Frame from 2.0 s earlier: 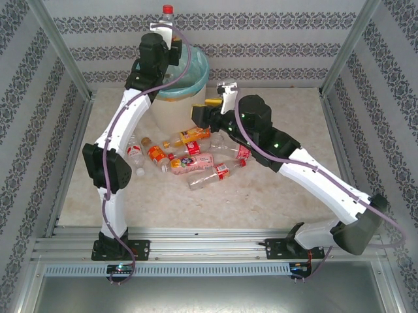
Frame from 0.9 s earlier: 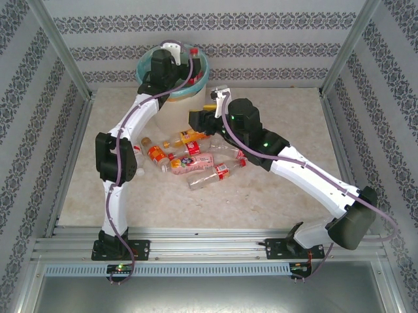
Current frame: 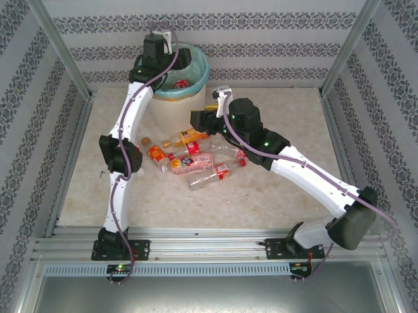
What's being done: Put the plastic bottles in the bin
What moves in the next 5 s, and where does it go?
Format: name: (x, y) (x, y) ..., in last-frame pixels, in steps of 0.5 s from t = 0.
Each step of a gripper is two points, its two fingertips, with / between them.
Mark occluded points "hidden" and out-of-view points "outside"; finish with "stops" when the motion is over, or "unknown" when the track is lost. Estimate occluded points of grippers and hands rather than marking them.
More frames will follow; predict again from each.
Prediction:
clear bottle with red and white label: (215, 174) (215, 174) (215, 174) (215, 174) (215, 174) (215, 176) (217, 178) (219, 180) (219, 181) (217, 154) (195, 95)
robot's left gripper: (172, 55)/(186, 53) (176, 44)/(194, 48) (216, 125)/(228, 137) (232, 158)/(241, 168) (238, 158)/(246, 168) (238, 160)/(244, 168) (239, 159)/(246, 167) (241, 165)/(246, 172) (243, 164)/(247, 170) (248, 129)/(253, 136) (213, 39)/(222, 45)
robot's right gripper: (192, 112)/(205, 109) (220, 123)/(233, 121) (265, 153)/(278, 155) (262, 182)/(273, 187) (261, 186)/(271, 191) (258, 184)/(269, 189) (258, 182)/(269, 187) (255, 184)/(266, 188) (256, 183)/(267, 187) (254, 172)/(264, 176) (233, 161)/(245, 163)

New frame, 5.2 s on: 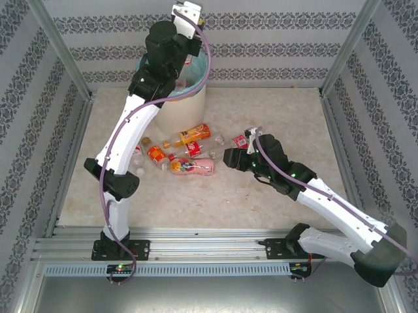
clear bottle with red and white label: (185, 67) (183, 72) (182, 79) (181, 79) (177, 79) (172, 79) (169, 85) (169, 89) (169, 89) (169, 89) hidden
robot's left gripper: (186, 16)/(196, 20) (175, 27)/(183, 29) (185, 44)/(192, 46) (180, 43)/(188, 45) (173, 41)/(181, 42) (166, 40)/(174, 41) (168, 50)/(175, 53) (174, 63)/(180, 66) (170, 47)/(184, 51) (181, 54)/(183, 55) (181, 73)/(182, 73)
robot's right gripper: (225, 153)/(237, 154) (218, 154)/(229, 153) (219, 156)/(231, 155) (218, 158)/(230, 158) (219, 159)/(231, 159) (220, 159)/(232, 159) (219, 160)/(232, 159) (218, 160)/(231, 160) (217, 161)/(230, 160) stops

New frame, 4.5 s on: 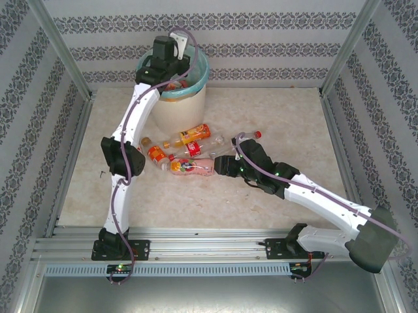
robot's left gripper: (182, 58)/(184, 58) (180, 74)/(181, 74) (176, 81)/(176, 81) (167, 43)/(171, 43) (160, 75)/(165, 76) (146, 129)/(159, 130) (132, 155)/(152, 156) (130, 156)/(150, 157) (129, 155)/(149, 156) (138, 148)/(156, 152) (164, 142)/(171, 150)
robot's right gripper: (216, 162)/(229, 162) (215, 164)/(228, 163) (214, 164)/(227, 163) (214, 164)/(227, 164) (211, 159)/(224, 157) (194, 166)/(207, 154) (191, 173)/(199, 156) (192, 181)/(196, 164) (196, 181)/(198, 171) (200, 181)/(203, 171) (191, 178)/(195, 168)

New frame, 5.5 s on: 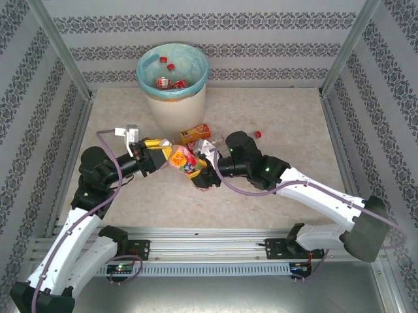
pink bottle with white cap: (187, 164) (187, 164) (186, 166) (186, 166) (186, 161) (183, 140) (183, 103) (184, 70) hidden hidden (186, 93)
robot's left gripper: (167, 143)/(171, 148) (168, 144)/(171, 146) (166, 137)/(170, 143) (168, 140)/(172, 145) (170, 142)/(172, 145) (156, 100)/(160, 103) (158, 31)/(165, 32) (178, 52)/(185, 54) (185, 73)/(191, 74) (186, 78)/(192, 79) (178, 63)/(192, 65)
robot's right gripper: (188, 177)/(191, 167) (187, 177)/(190, 167) (187, 179)/(190, 169) (187, 179)/(190, 169) (187, 179)/(190, 169) (193, 161)/(205, 144) (221, 155)/(240, 136) (227, 161)/(245, 145) (225, 162)/(243, 147) (221, 163)/(239, 148) (218, 161)/(235, 147)

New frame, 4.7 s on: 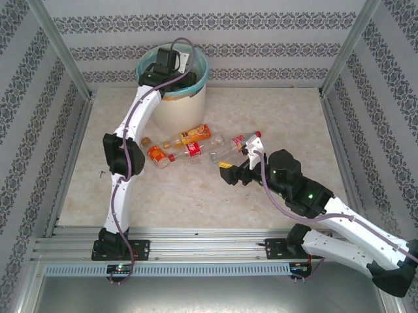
clear cola bottle with red cap: (234, 146) (234, 146) (234, 146) (234, 146) (234, 146) (234, 146) (236, 149) (241, 152) (246, 151) (230, 160) (224, 162)
robot's left gripper: (185, 77)/(192, 79) (176, 57)/(191, 59) (158, 55)/(175, 58) (177, 131)/(191, 141) (177, 142)/(191, 152) (175, 142)/(189, 151) (174, 141)/(189, 151) (178, 141)/(195, 149) (192, 133)/(209, 141) (214, 143)/(225, 152) (217, 150)/(225, 158)
robot's right gripper: (220, 163)/(238, 148) (217, 161)/(235, 147) (211, 150)/(230, 140) (244, 131)/(263, 138) (248, 131)/(261, 141) (251, 131)/(260, 141) (251, 131)/(255, 137) (254, 130)/(258, 135) (258, 123)/(263, 127) (237, 124)/(242, 124) (219, 130)/(223, 129)

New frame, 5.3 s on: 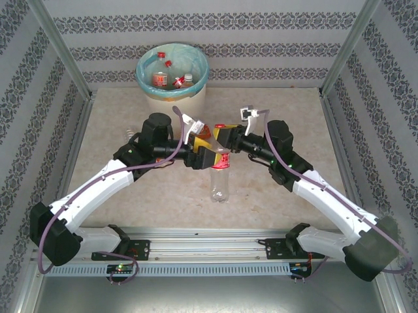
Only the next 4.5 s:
clear cola bottle with red cap: (220, 164) (217, 161) (215, 159) (198, 126) (176, 84) (160, 55) (164, 68) (165, 72) (167, 76) (175, 85)
small clear cola bottle: (197, 148) (197, 148) (197, 148) (197, 148) (197, 148) (197, 148) (197, 148) (197, 149) (199, 152) (201, 155)
robot's left gripper: (212, 147)/(221, 157) (214, 148)/(221, 158) (216, 148)/(221, 155) (199, 114)/(207, 120) (153, 53)/(166, 55) (153, 50)/(165, 51) (157, 67)/(169, 69) (156, 68)/(167, 71) (158, 69)/(174, 74) (153, 60)/(172, 63)
robot's right gripper: (214, 130)/(218, 129) (214, 126)/(218, 124) (213, 123)/(218, 121) (250, 111)/(263, 109) (243, 118)/(257, 119) (240, 124)/(252, 126) (241, 127)/(253, 129) stops

